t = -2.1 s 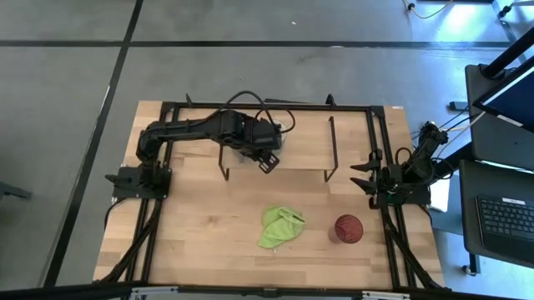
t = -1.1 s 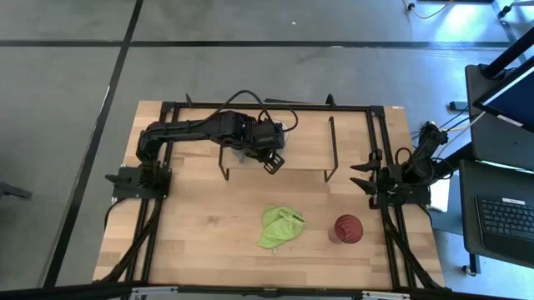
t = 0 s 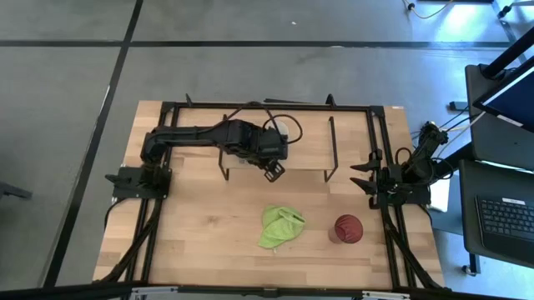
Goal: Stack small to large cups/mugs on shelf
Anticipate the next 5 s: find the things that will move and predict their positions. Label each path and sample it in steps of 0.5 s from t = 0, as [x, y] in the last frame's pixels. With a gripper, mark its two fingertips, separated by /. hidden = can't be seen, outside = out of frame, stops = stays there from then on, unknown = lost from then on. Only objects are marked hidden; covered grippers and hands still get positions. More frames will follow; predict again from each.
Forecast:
robot's left gripper: [267, 159]/[267, 159] [264, 160]/[264, 160] [277, 149]/[277, 149] [291, 172]/[291, 172] [262, 197]/[262, 197] [208, 202]/[207, 202] [183, 209]/[183, 210] [194, 213]/[191, 214] stops
robot's right gripper: [351, 178]/[351, 167] [351, 178]/[351, 167] [351, 178]/[351, 167] [364, 162]/[362, 153] [381, 184]/[373, 173] [376, 181]/[369, 168] [389, 181]/[379, 166] [358, 191]/[359, 180] [354, 217]/[359, 207] [359, 220]/[366, 213] [354, 220]/[362, 214]

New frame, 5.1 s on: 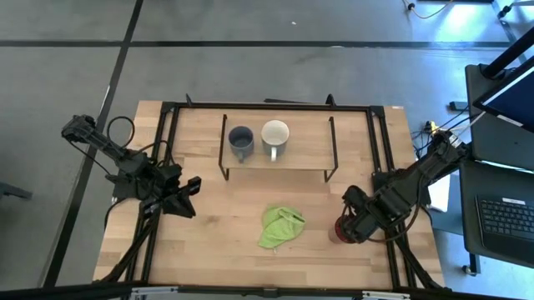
red translucent tumbler: [346, 229] [348, 229] [350, 228] [339, 218] [311, 178] [313, 155] [319, 139] [320, 134] [315, 123] [318, 134] [321, 135]
robot's right gripper: [353, 222]/[361, 215] [351, 226]/[359, 220] [362, 220]/[364, 219] [353, 210]/[354, 210] [322, 172]/[322, 172] [332, 144]/[332, 143] [335, 133]/[335, 133] [338, 128]/[339, 128] [334, 116]/[335, 115] [334, 128]/[335, 128] [336, 127]/[338, 126]

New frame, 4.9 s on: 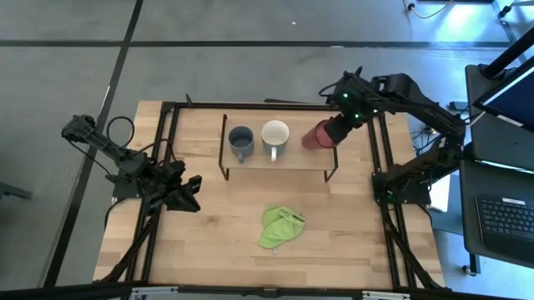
robot's right gripper: [335, 128]/[336, 127] [337, 127]/[338, 126] [337, 130]/[339, 129] [337, 131]/[338, 130] [328, 130]/[332, 126] [344, 116]/[350, 113] [357, 146]/[357, 146] [341, 150]/[341, 150] [333, 150]/[333, 150] [329, 146]/[329, 146] [327, 146]/[327, 146]

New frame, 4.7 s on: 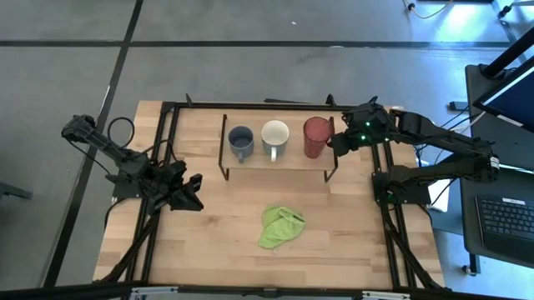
robot's left gripper: [203, 208]/[201, 209] [203, 207]/[201, 208] [198, 205]/[196, 206] [157, 215]/[154, 217] [148, 200]/[145, 202] [172, 196]/[170, 198] [184, 201]/[182, 203] [194, 205]/[192, 206] [205, 203]/[203, 204] stops
robot's right gripper: [328, 145]/[328, 145] [330, 148]/[330, 148] [322, 149]/[323, 149] [375, 167]/[372, 165] [404, 170]/[402, 168] [397, 179]/[395, 177] [359, 188]/[358, 187] [357, 198]/[356, 197] [342, 195]/[341, 193] stops

